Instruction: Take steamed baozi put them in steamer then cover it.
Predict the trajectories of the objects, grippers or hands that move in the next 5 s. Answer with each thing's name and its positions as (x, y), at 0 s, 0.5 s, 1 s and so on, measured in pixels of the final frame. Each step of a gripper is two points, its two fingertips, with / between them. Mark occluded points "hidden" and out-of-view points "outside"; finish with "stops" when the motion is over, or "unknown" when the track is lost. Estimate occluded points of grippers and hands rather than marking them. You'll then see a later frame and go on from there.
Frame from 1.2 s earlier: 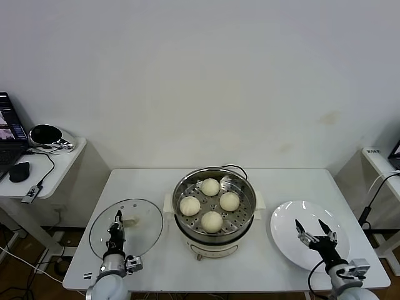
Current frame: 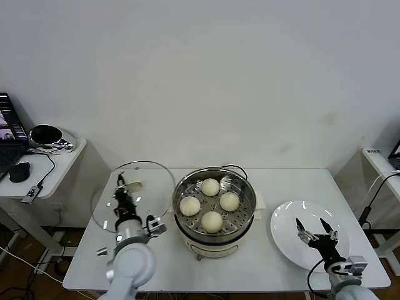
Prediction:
glass lid with cream handle: (133, 197) (186, 193) (217, 192) (215, 196) (214, 200) stops
robot's left gripper: (118, 174)/(119, 176) (175, 165)/(176, 167) (210, 168)/(211, 170) (211, 172)/(212, 174) (211, 175)/(211, 176) (210, 174)/(210, 176) (209, 176)/(209, 178) (208, 178)/(208, 180) (210, 174)/(212, 187) (209, 172)/(214, 192) (157, 167)/(180, 185)
robot's right gripper: (320, 218)/(297, 217) (321, 222)/(298, 220) (321, 223)/(298, 221) (319, 224)/(296, 222) (320, 224)/(297, 222) (324, 224)/(300, 223) (324, 225)/(301, 223) (324, 225)/(301, 224) (325, 226)/(302, 224) (322, 229)/(299, 228) (311, 230)/(287, 230)

